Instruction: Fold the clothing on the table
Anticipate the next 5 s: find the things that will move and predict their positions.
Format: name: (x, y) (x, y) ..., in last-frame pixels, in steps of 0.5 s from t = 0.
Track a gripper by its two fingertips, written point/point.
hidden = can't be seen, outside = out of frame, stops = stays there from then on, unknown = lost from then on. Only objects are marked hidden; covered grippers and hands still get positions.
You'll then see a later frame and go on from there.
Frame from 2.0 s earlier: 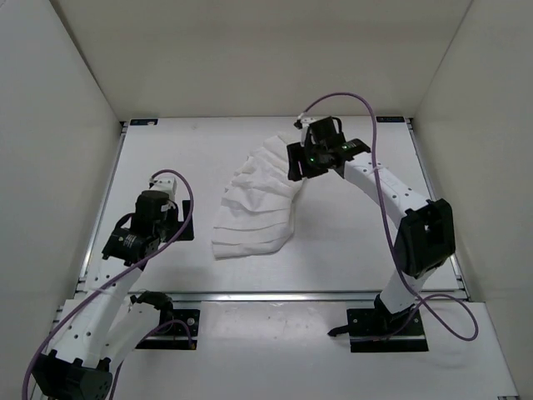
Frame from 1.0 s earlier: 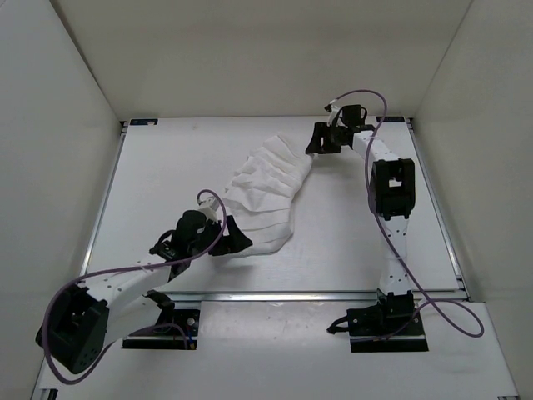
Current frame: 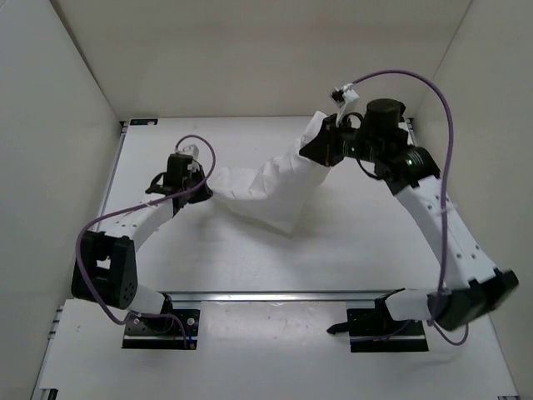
white pleated skirt: (277, 183) (256, 197) (254, 201) (253, 204) (254, 203) (264, 183) (262, 194) (269, 159) (266, 172) (272, 196) (272, 196)
robot's left gripper: (211, 191)/(211, 191) (200, 184)/(219, 182) (205, 233)/(227, 230) (201, 257)/(222, 253) (219, 258)/(221, 257) (213, 159)/(213, 159) (192, 127)/(192, 127) (207, 108)/(207, 108) (213, 224)/(225, 220) (214, 246)/(230, 242) (217, 239)/(228, 235)
robot's right gripper: (300, 152)/(300, 152) (309, 181)/(316, 182) (309, 222)/(314, 221) (305, 226)/(312, 226) (306, 228)/(306, 228) (311, 171)/(311, 171) (320, 146)/(320, 146) (316, 111)/(316, 111) (317, 216)/(319, 216) (318, 236)/(325, 237) (315, 242)/(319, 243)

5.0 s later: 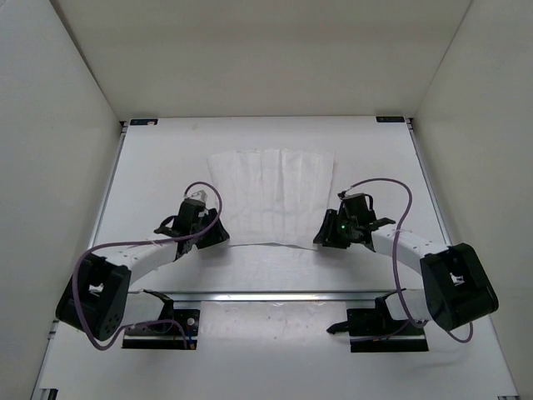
white pleated skirt: (272, 196) (272, 201) (272, 215) (275, 217) (278, 207) (278, 207) (278, 207) (277, 210) (272, 220) (272, 228) (272, 228)
robot's left gripper: (216, 239)/(229, 235) (222, 238)/(222, 238) (220, 250)/(220, 250) (217, 208)/(217, 208) (215, 178)/(224, 168) (213, 205)/(228, 198) (224, 206)/(233, 203) (230, 207)/(230, 207) (221, 229)/(221, 229) (210, 222)/(223, 218) (202, 248)/(218, 243)
robot's right gripper: (315, 241)/(321, 243) (319, 240)/(319, 240) (329, 255)/(329, 255) (333, 221)/(333, 221) (332, 163)/(337, 167) (334, 195)/(344, 199) (326, 203)/(334, 205) (325, 212)/(325, 212) (327, 220)/(327, 220) (319, 220)/(327, 223) (328, 216)/(341, 220)

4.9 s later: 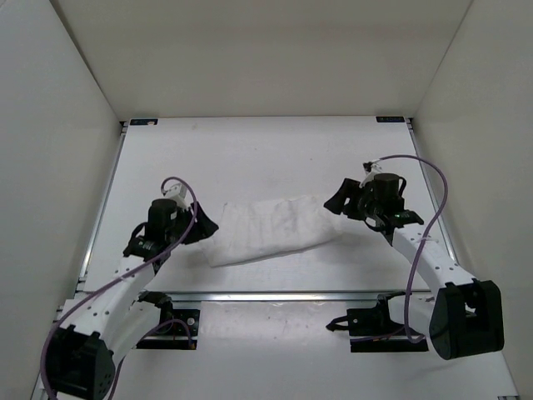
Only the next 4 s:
white pleated skirt: (272, 228) (272, 228) (272, 228) (282, 217) (288, 203) (280, 201) (274, 199) (272, 199) (269, 198)
robot's left gripper: (203, 230)/(218, 226) (205, 266)/(221, 259) (217, 261)/(217, 261) (226, 248)/(226, 248) (250, 224)/(250, 224) (247, 220)/(247, 220) (242, 221)/(250, 217) (232, 224)/(243, 218) (206, 224)/(225, 216)
robot's right gripper: (326, 204)/(339, 207) (327, 233)/(341, 239) (328, 228)/(338, 235) (343, 221)/(343, 221) (321, 186)/(321, 186) (263, 199)/(263, 199) (245, 217)/(249, 216) (270, 190)/(270, 190) (261, 210)/(261, 210)

